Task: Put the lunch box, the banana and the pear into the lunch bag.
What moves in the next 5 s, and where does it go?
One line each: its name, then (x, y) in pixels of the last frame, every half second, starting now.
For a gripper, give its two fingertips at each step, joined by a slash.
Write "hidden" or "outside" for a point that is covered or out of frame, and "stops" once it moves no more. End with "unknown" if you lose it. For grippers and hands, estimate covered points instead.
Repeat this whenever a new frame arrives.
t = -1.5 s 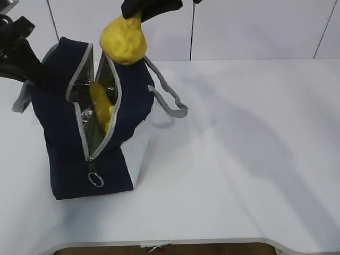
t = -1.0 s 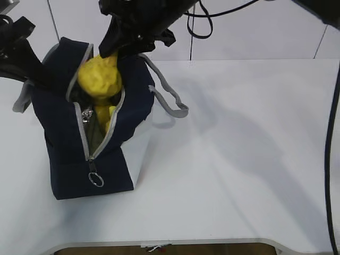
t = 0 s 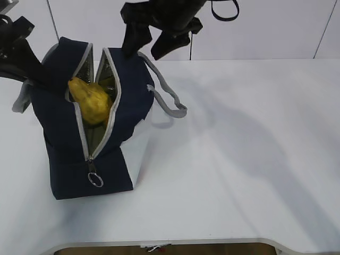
yellow pear: (91, 101) (101, 102) (110, 103) (118, 104) hidden (169, 101) (171, 102) (175, 105) (178, 106) stops
navy lunch bag: (92, 119) (104, 108) (116, 97) (130, 90) (157, 101) (168, 110) (171, 113) stops
robot's left gripper: (48, 83)/(49, 83) (51, 81)/(51, 81) (63, 59)/(63, 59) (84, 49)/(85, 49) (123, 63)/(123, 63) (131, 76)/(134, 73) (114, 78)/(128, 65) (77, 54)/(91, 43) outside/(6, 16) outside outside
robot's right gripper: (129, 55)/(154, 57) (133, 71)/(154, 72) (152, 65)/(152, 65) (183, 46)/(184, 46) (193, 46)/(193, 46) (182, 64)/(195, 61) (174, 42)/(201, 37) outside (231, 19)/(262, 18) (236, 72)/(265, 66) (190, 127)/(210, 109)

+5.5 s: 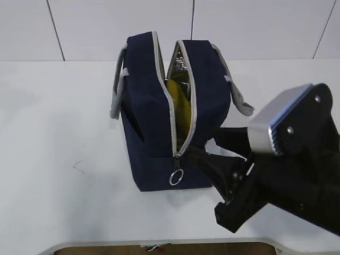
robot's right gripper: (192, 157)/(213, 138) (186, 184)/(205, 166) (172, 199)/(190, 183) (165, 194)/(184, 180) (170, 189)/(189, 176) (162, 185)/(181, 171) (160, 186)/(179, 173) (157, 189)/(176, 176) (163, 187)/(175, 179) (171, 182)/(178, 178) (173, 185)/(178, 182)

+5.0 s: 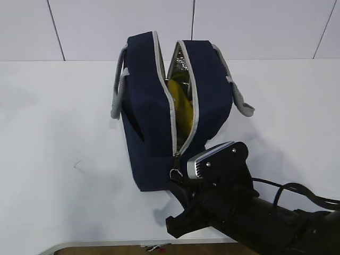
navy lunch bag: (173, 112) (173, 112) (173, 112) (171, 112) (166, 115) (160, 120) (154, 125) (154, 125) (154, 125) (152, 126) (146, 129)
robot's left gripper: outside outside outside outside outside outside/(4, 144) (33, 143)/(44, 151) (71, 140)/(84, 150) (99, 137)/(114, 147) (116, 141)/(117, 141) (107, 145)/(108, 145)
robot's right gripper: (173, 185)/(178, 182) (176, 183)/(177, 183) (180, 173)/(180, 172) (181, 171)/(182, 171) (163, 153)/(164, 153) (148, 116)/(149, 115) (137, 86)/(138, 85) (136, 85)/(137, 84) (136, 83)/(137, 83) (135, 81)/(136, 81) (136, 62)/(137, 62)

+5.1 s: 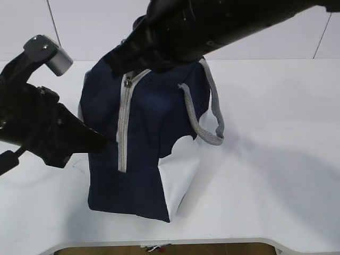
navy lunch bag: (144, 130) (142, 133) (139, 135) (130, 135) (116, 135) (108, 136) (106, 138) (101, 143) (96, 147) (91, 149) (91, 149)
robot's left gripper: (104, 142)/(105, 142) (97, 146)/(97, 146) (87, 155)/(87, 155) (77, 138)/(78, 138) (45, 129)/(46, 130) (40, 131)/(41, 131) (41, 131)/(41, 131) (39, 130)/(40, 131) (25, 74)/(40, 87) (46, 51)/(62, 58) (76, 68)/(90, 71)
robot's right gripper: (136, 55)/(136, 54) (155, 45)/(156, 45) (164, 41)/(165, 40) (184, 30)/(184, 30) (177, 39)/(178, 39) (176, 48)/(177, 48) (174, 59)/(175, 59) (170, 64)/(170, 64) (158, 51)/(159, 51) (156, 49)/(156, 49) (156, 49)/(156, 49)

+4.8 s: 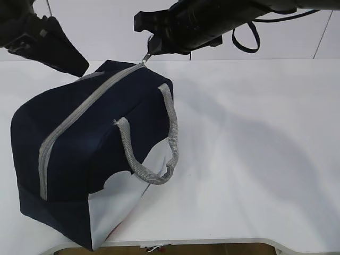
navy lunch bag: (91, 149) (92, 149) (92, 150) (84, 141) (79, 135) (77, 135) (76, 135) (75, 135) (73, 136) (71, 137) (70, 138)
robot's left gripper: (71, 65)/(84, 69) (81, 90)/(94, 93) (90, 102)/(91, 102) (79, 72)/(79, 72) (70, 62)/(70, 62) (69, 62)/(69, 62) (69, 62)/(69, 62) (67, 62)/(67, 62) (65, 68)/(65, 68) (52, 70)/(58, 72) (22, 48)/(41, 51)
robot's right gripper: (156, 49)/(156, 49) (155, 49)/(156, 50) (155, 50)/(155, 50) (154, 52)/(155, 52) (153, 75)/(154, 75) (151, 72)/(152, 72) (153, 91)/(154, 91) (145, 80)/(153, 81) (135, 57)/(157, 57) (166, 44)/(187, 37) (190, 20)/(215, 13)

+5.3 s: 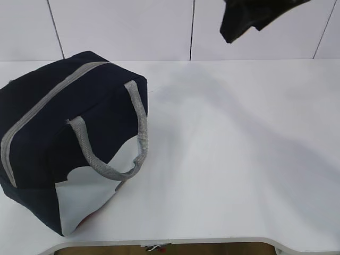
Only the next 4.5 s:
robot's right gripper: (226, 35)/(253, 25) (319, 94)/outside outside stops

